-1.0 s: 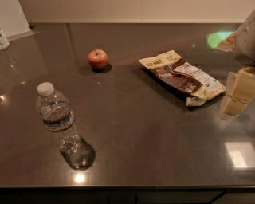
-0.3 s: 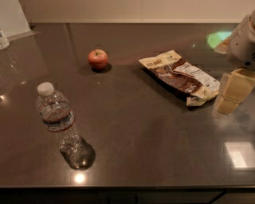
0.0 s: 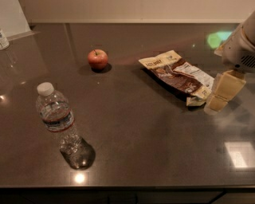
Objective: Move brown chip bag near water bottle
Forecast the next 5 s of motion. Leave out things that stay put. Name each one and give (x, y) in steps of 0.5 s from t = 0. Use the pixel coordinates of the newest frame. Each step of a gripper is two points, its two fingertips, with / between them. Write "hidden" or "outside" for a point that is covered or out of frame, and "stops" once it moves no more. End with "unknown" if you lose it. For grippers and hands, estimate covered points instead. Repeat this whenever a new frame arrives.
brown chip bag: (182, 78) (182, 78) (182, 78) (182, 78) (182, 77) (182, 76) (182, 76) (182, 74) (179, 69) (172, 72) (161, 77)
robot gripper: (209, 113)/(215, 53) (199, 107)/(215, 58) (193, 103)/(215, 66) (193, 99)/(214, 75) (194, 96)/(210, 80) (193, 96)/(203, 84) (189, 98)/(195, 90) (187, 96)/(191, 91) (186, 92)/(188, 89) (181, 95)/(183, 92) (173, 100)/(175, 96)

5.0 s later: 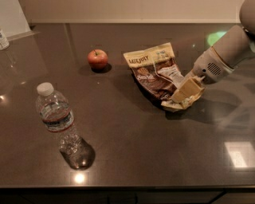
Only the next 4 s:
brown chip bag: (161, 77) (155, 80) (150, 82) (147, 83) (141, 87) (133, 92) (125, 96) (118, 99) (111, 102)
robot gripper: (173, 100)/(175, 96) (169, 102)/(171, 98) (165, 103)/(168, 100) (162, 105)/(165, 101) (157, 108)/(159, 104) (150, 113)/(152, 109) (143, 118)/(145, 114) (136, 121)/(139, 117) (129, 124)/(132, 120)

